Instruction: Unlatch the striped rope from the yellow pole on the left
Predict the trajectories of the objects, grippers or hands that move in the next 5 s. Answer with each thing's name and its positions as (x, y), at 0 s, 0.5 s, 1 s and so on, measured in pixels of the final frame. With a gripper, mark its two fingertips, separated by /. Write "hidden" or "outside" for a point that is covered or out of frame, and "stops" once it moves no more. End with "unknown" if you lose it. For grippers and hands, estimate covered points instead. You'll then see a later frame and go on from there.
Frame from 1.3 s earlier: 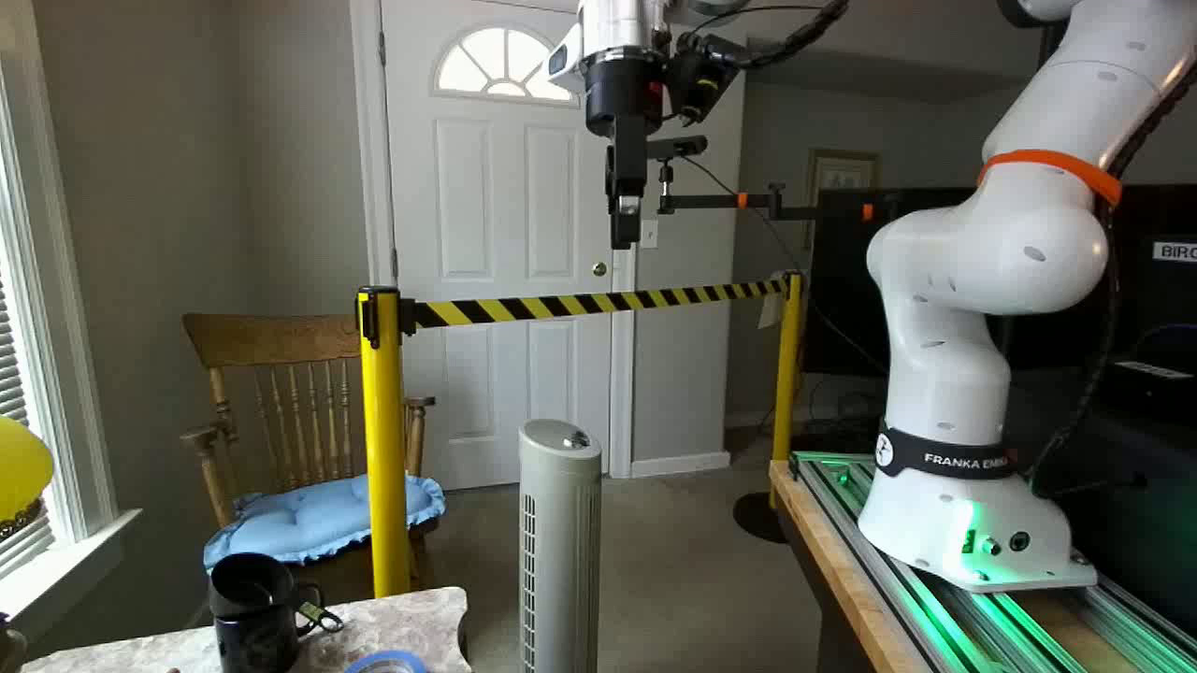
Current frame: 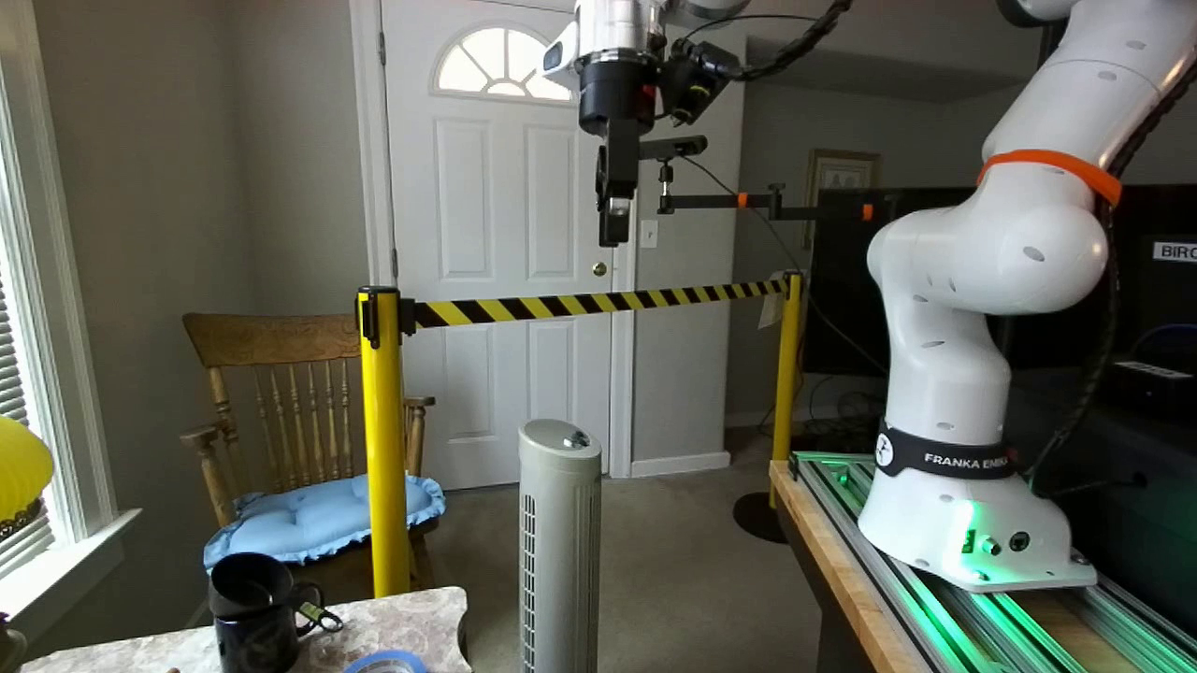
gripper: (605, 248)/(614, 245) (529, 248)/(546, 255) (489, 260)/(499, 270) (471, 272)/(465, 282) (473, 277)/(461, 287) (466, 271)/(452, 279) (447, 282)/(433, 292) (433, 301)/(418, 313) (415, 311)/(407, 317) stops

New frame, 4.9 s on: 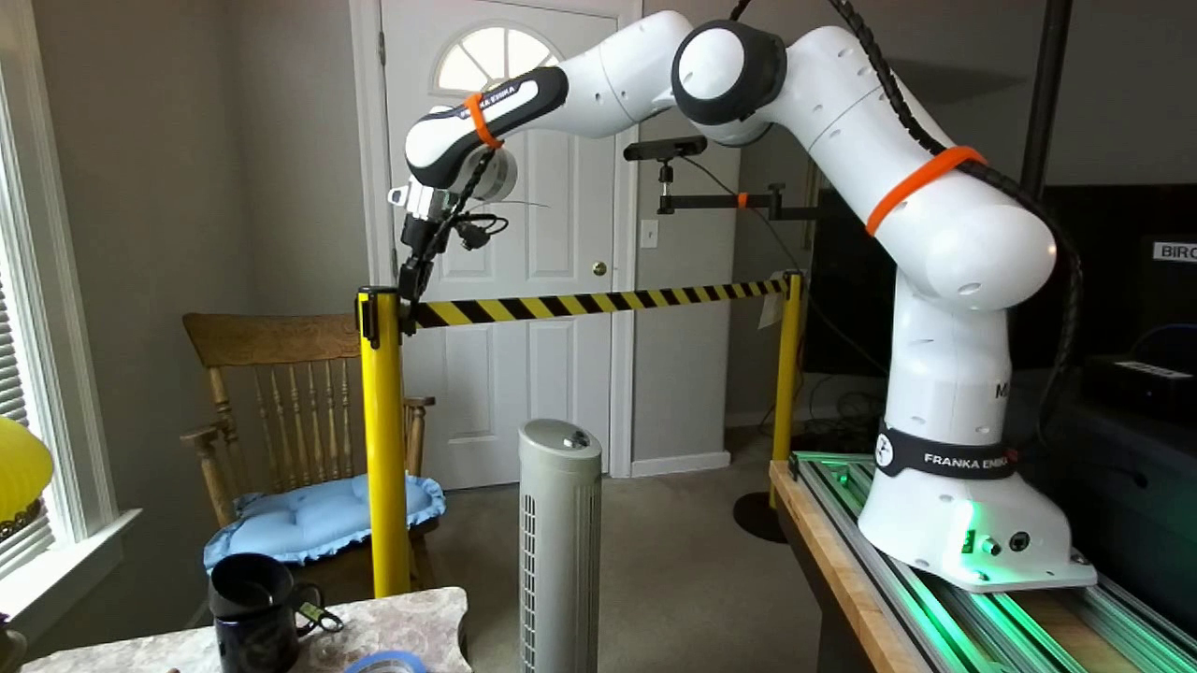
yellow and black striped rope: (580, 303) (580, 297) (580, 292) (587, 266) (606, 282) (617, 302) (639, 311) (758, 281) (784, 278) (776, 293) (779, 297)
gripper: (410, 314)/(405, 318) (411, 317)/(409, 319) (411, 295)/(408, 297) (429, 247)/(426, 248) (464, 280)/(463, 282) (481, 317)/(482, 320) (494, 323)/(496, 327) (475, 311)/(475, 331) (475, 288)/(464, 304) (491, 263)/(470, 271) (494, 242)/(469, 244)

